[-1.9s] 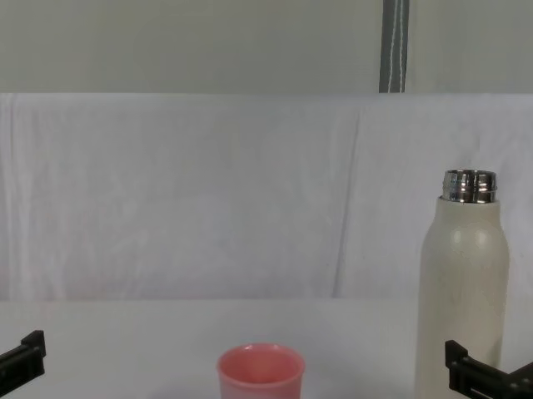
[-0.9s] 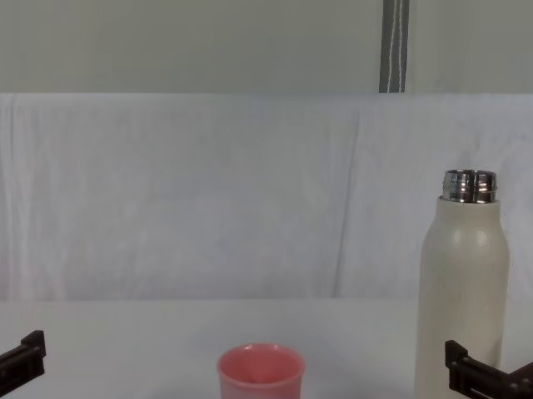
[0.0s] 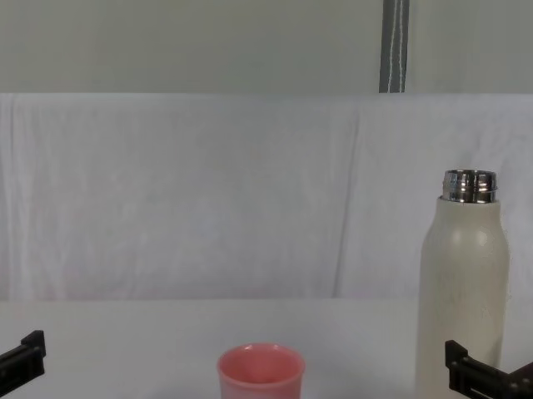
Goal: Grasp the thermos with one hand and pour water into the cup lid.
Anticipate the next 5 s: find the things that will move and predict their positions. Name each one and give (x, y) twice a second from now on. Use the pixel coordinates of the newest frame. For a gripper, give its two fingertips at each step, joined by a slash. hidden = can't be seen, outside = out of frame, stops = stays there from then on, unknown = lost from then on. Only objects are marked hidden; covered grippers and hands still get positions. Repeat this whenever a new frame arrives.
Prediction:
robot's right gripper: (447, 341)/outside (440, 336)/(525, 324) (452, 341)/outside (460, 346)/outside (451, 352)/(528, 345) (445, 353)/(519, 345) (436, 349)/(507, 341) (428, 346)/(499, 339) (421, 336)/(490, 330) (413, 328)/(481, 322) (412, 328)/(478, 323)

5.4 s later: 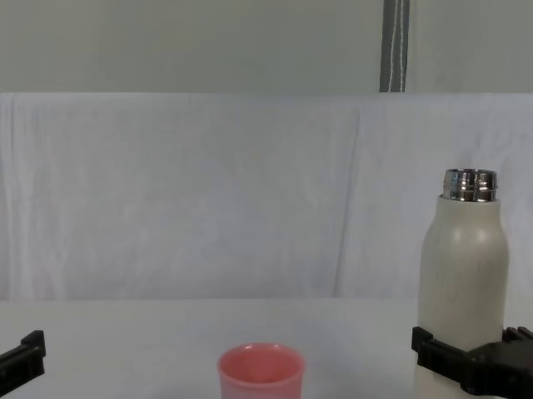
cream thermos bottle: (461, 311) (461, 311) (461, 311) (460, 303) (456, 293) (464, 286) (470, 287) (466, 294) (455, 304) (439, 312) (426, 310)
robot's right gripper: (414, 328)/(478, 323) (414, 327)/(479, 322) (414, 327)/(479, 322) (412, 320)/(476, 313) (412, 320)/(475, 299) (427, 314)/(487, 273) (447, 323)/(499, 267) (453, 333)/(497, 267) (448, 346)/(486, 275) (437, 353)/(468, 279) (426, 347)/(453, 272)

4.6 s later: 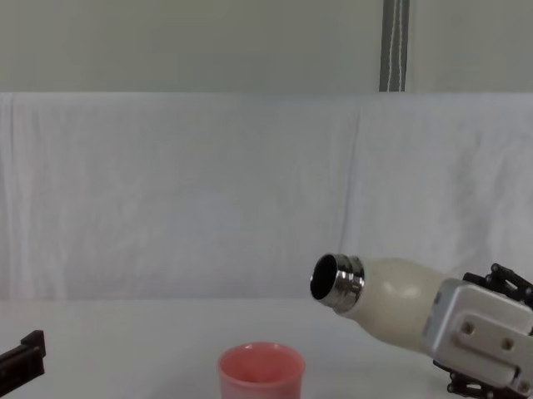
cream thermos bottle: (436, 313) (423, 309) (416, 308) (415, 300) (411, 297) (409, 296) stops
robot's right gripper: (434, 352)/(464, 278) (425, 347)/(450, 272) (422, 342)/(443, 266) (422, 334)/(442, 259) (419, 331)/(438, 255) (417, 330)/(432, 254) (416, 325)/(429, 249) stops

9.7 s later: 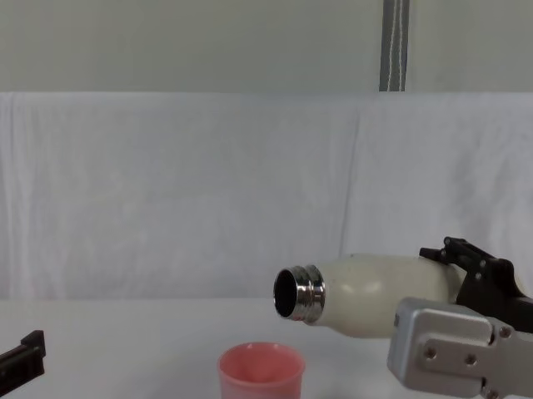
cream thermos bottle: (400, 298) (413, 282) (426, 267) (446, 248) (466, 239) (477, 240) (481, 245) (484, 252) (485, 261) (480, 269) (477, 280)
robot's right gripper: (405, 329)/(421, 252) (404, 323)/(429, 248) (410, 304)/(451, 236) (419, 287)/(473, 234) (432, 275)/(492, 236) (438, 274)/(502, 245) (436, 275)/(501, 256) (440, 277)/(504, 265) (438, 284)/(501, 277) (430, 289)/(492, 283) (426, 301)/(488, 294)

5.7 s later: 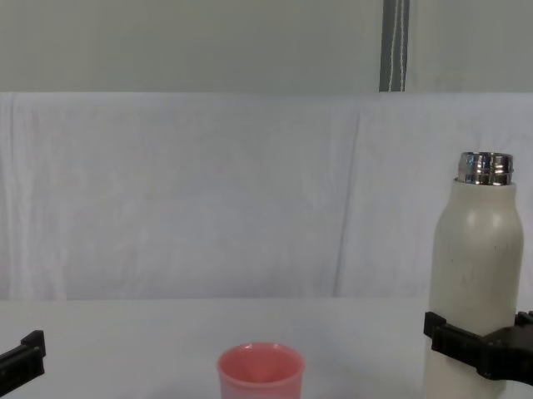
cream thermos bottle: (475, 295) (471, 299) (469, 303) (466, 305) (464, 307) (463, 309) (462, 310) (462, 310) (461, 310) (456, 312) (454, 313)
robot's right gripper: (426, 313)/(488, 307) (423, 315)/(485, 310) (422, 315)/(483, 311) (418, 320)/(479, 314) (417, 324)/(478, 318) (418, 324)/(479, 318) (416, 324)/(480, 318) (417, 324)/(481, 318) (417, 334)/(480, 326) (411, 355)/(474, 346) (415, 372)/(477, 361)

